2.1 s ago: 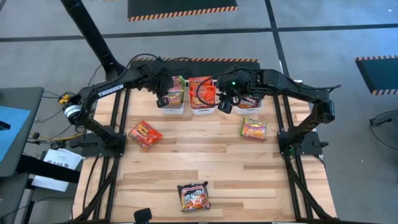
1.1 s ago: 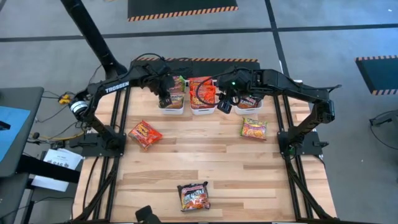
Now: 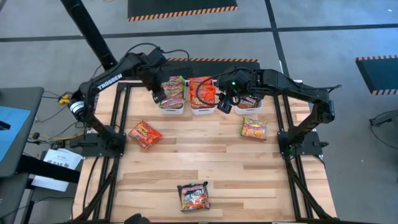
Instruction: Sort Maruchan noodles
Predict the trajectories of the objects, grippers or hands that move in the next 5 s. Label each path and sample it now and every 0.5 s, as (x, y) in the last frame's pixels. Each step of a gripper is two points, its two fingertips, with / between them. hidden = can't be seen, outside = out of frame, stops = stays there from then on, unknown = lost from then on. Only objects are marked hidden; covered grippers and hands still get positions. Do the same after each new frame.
red noodle packet: (145, 134) (145, 134) (145, 134) (145, 134) (145, 134) (145, 134) (145, 134) (156, 136) (164, 141) (172, 147) (174, 148)
robot's left gripper: (162, 92)/(163, 96) (154, 112)/(156, 114) (143, 127)/(145, 129) (141, 134)/(145, 136) (141, 135)/(145, 137) (139, 134)/(144, 136) (143, 136)/(143, 137) (152, 137)/(152, 137) (165, 132)/(165, 132) (161, 138)/(162, 138) (156, 140)/(159, 142)
robot's right gripper: (216, 94)/(220, 85) (216, 95)/(220, 85) (216, 95)/(220, 85) (220, 97)/(223, 88) (221, 98)/(224, 88) (221, 98)/(224, 88) (220, 98)/(224, 88) (220, 97)/(224, 88) (219, 97)/(223, 88) (217, 105)/(223, 98) (211, 117)/(216, 110)

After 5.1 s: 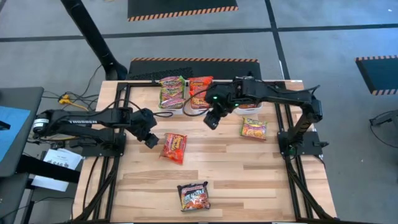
red noodle packet: (174, 148) (174, 148) (174, 148) (174, 148) (174, 148) (174, 148) (174, 148) (175, 147) (184, 147) (186, 148) (190, 143)
robot's left gripper: (155, 142)/(157, 144) (153, 146)/(155, 148) (153, 148)/(155, 150) (159, 146)/(161, 147) (160, 145)/(161, 146) (161, 144)/(163, 145) (163, 144)/(165, 145) (164, 146)/(166, 148) (172, 149)/(175, 150) stops
robot's right gripper: (207, 120)/(212, 113) (195, 133)/(199, 127) (200, 147)/(203, 142) (189, 150)/(192, 147) (186, 145)/(190, 142) (183, 147)/(189, 145) (181, 147)/(187, 146) (181, 146)/(188, 145) (181, 145)/(188, 144) (185, 145)/(186, 145) (188, 143)/(189, 143)

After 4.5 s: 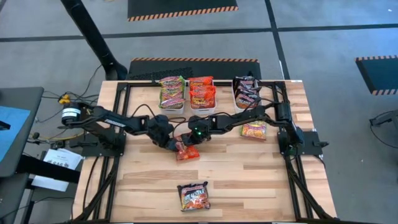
red noodle packet: (186, 148) (190, 143) (194, 128) (197, 106) (200, 89) (200, 92) (200, 94) (201, 95) (202, 96) stops
robot's left gripper: (177, 150)/(179, 150) (175, 149)/(177, 149) (174, 136)/(175, 137) (174, 122)/(175, 123) (173, 113)/(174, 113) stops
robot's right gripper: (185, 145)/(186, 145) (188, 143)/(189, 143) (195, 125)/(196, 124) (205, 92)/(205, 91) (205, 83)/(205, 81) (207, 97)/(207, 95) (204, 96)/(204, 95) (202, 101)/(202, 99) (204, 101)/(204, 96) (202, 99)/(203, 92) (194, 114)/(196, 109)

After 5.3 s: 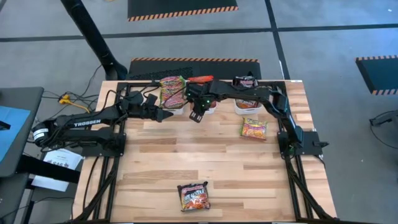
robot's right gripper: (196, 113)/(199, 109) (198, 108)/(201, 105) (197, 110)/(199, 107) (202, 112)/(204, 108) (205, 97)/(207, 93) (203, 98)/(205, 95) (205, 100)/(208, 96) (207, 98)/(209, 94) (193, 104)/(195, 100) (188, 103)/(189, 98) (192, 107)/(193, 102)

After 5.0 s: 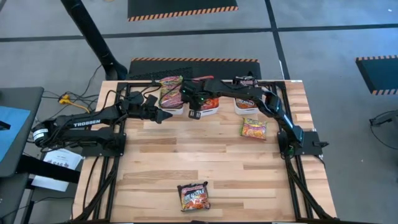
robot's left gripper: (171, 114)/(173, 115) (171, 114)/(173, 115) (171, 114)/(173, 115) (171, 114)/(173, 115) (171, 114)/(173, 115) (171, 114)/(173, 115) (171, 114)/(173, 115) (171, 114)/(173, 115) (171, 116)/(172, 117) (169, 113)/(169, 114) (166, 108)/(166, 110)
robot's right gripper: (192, 107)/(193, 102) (196, 106)/(197, 101) (199, 103)/(200, 98) (196, 106)/(197, 102) (196, 107)/(198, 103) (207, 117)/(209, 113) (203, 116)/(205, 112) (195, 113)/(198, 110) (200, 114)/(202, 110) (213, 125)/(215, 121) (224, 114)/(227, 109)

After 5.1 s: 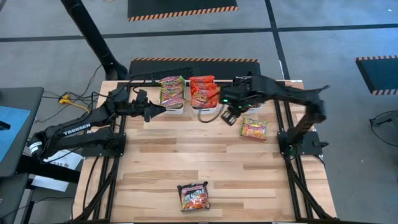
green and pink noodle packet: (254, 129) (254, 129) (254, 129) (254, 129) (254, 129) (251, 129) (231, 126) (214, 118) (211, 107) (206, 107) (197, 110)
robot's left gripper: (166, 108)/(166, 109) (166, 107)/(166, 109) (165, 108)/(166, 109) (165, 109)/(166, 110) (165, 109)/(166, 110) (165, 110)/(166, 111) (164, 111)/(166, 112) (165, 105)/(166, 104) (170, 104)/(171, 103) (178, 103)/(180, 101) (181, 105)/(183, 103)
robot's right gripper: (231, 112)/(234, 108) (255, 120)/(259, 117) (254, 135)/(261, 131) (251, 132)/(260, 129) (252, 133)/(257, 132) (252, 133)/(252, 133) (232, 137)/(232, 137) (218, 119)/(218, 119) (216, 108)/(216, 108) (214, 108)/(214, 108) (203, 111)/(203, 111)

